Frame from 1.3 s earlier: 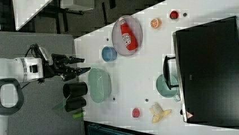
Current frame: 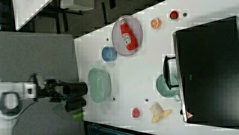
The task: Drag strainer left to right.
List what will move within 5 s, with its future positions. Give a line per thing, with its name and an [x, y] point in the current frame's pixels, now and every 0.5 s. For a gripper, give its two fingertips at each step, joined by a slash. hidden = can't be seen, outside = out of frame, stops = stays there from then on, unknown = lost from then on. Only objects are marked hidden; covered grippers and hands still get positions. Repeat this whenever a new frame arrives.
green oval strainer: [99, 85] [99, 85] [99, 85] [102, 87] [104, 87] [108, 87] [113, 86] [121, 83] [129, 80] [136, 79] [142, 80]
robot gripper: [70, 84]/[72, 97] [81, 80]/[83, 93] [91, 77]/[93, 90] [99, 78]/[101, 92] [106, 78]/[108, 93] [111, 77]/[113, 92] [117, 75]/[117, 91] [126, 72]/[127, 88] [136, 69]/[136, 86] [146, 68]/[145, 86] [145, 66]/[145, 84]

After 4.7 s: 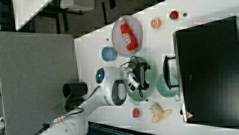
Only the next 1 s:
robot gripper: [150, 67]/[149, 86] [136, 63]/[138, 81] [118, 56]/[124, 74]

